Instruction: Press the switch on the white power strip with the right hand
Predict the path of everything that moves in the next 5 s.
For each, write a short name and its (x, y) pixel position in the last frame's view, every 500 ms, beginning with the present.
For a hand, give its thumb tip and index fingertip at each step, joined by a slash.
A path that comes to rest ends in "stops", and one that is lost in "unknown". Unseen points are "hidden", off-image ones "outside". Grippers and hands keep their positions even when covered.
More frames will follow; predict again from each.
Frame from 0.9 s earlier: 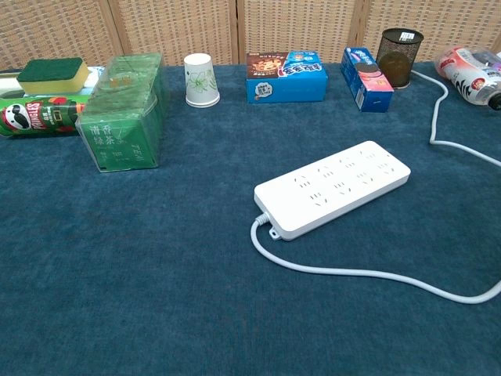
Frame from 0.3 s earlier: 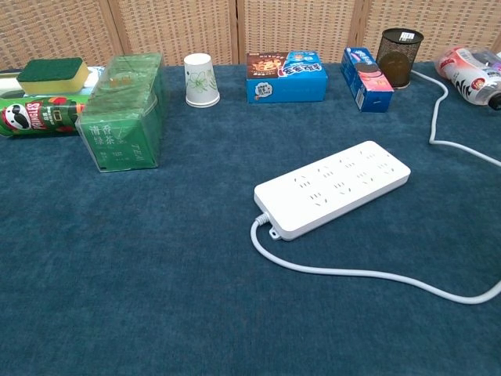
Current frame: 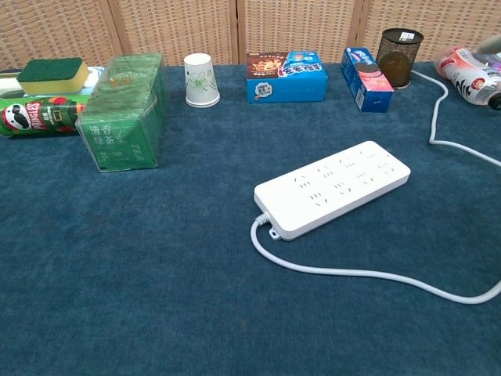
silver five-fingered robot hand: (499, 90)/(477, 50) (455, 159)/(400, 152) (403, 164)/(359, 161) (348, 179)/(312, 175) (323, 185)/(294, 182) (310, 190)/(286, 186) (309, 197)/(285, 193) (310, 200)/(288, 197) (308, 203)/(288, 201) (309, 202)/(289, 199) (307, 166)/(283, 164)

